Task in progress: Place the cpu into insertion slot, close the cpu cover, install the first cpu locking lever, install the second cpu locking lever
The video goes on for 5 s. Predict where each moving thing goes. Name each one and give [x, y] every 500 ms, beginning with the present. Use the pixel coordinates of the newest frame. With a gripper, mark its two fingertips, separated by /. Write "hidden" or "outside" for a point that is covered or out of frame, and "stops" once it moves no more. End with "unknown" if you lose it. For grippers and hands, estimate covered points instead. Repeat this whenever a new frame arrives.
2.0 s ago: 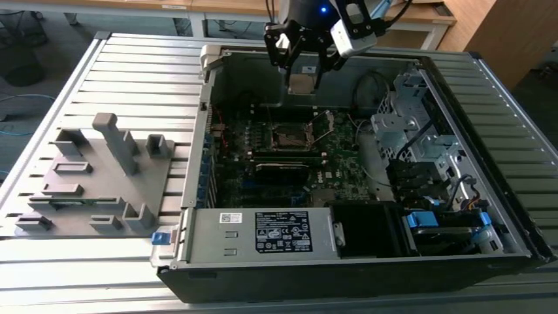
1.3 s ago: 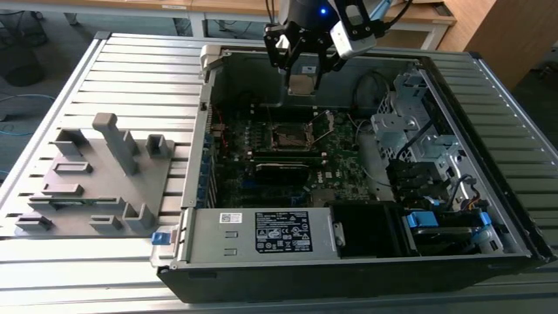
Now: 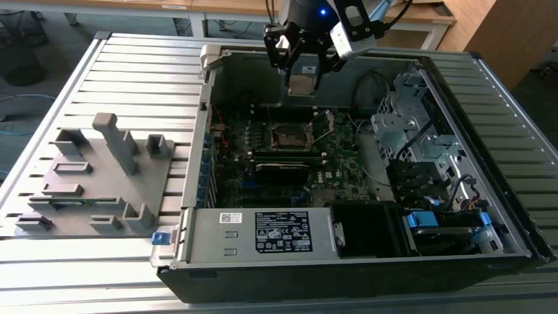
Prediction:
silver cpu chip: [302, 85] [301, 85] [300, 86] [300, 87] [300, 90] [300, 92] [299, 95] [299, 98] stops
gripper: [314, 89]/[289, 88] [314, 89]/[289, 88] [313, 89]/[288, 88] [312, 89]/[288, 88] [312, 93]/[287, 92] [311, 96]/[287, 95] [311, 98]/[287, 97] [312, 100]/[288, 99] stops

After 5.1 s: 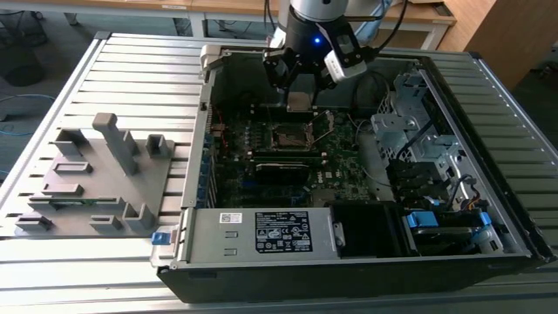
silver cpu chip: [299, 102] [299, 104] [298, 107] [298, 109] [297, 111] [297, 113] stops
gripper: [311, 104]/[288, 103] [311, 105]/[288, 105] [310, 108]/[288, 108] [310, 111]/[287, 112] [310, 112]/[287, 113] [309, 115]/[287, 116] stops

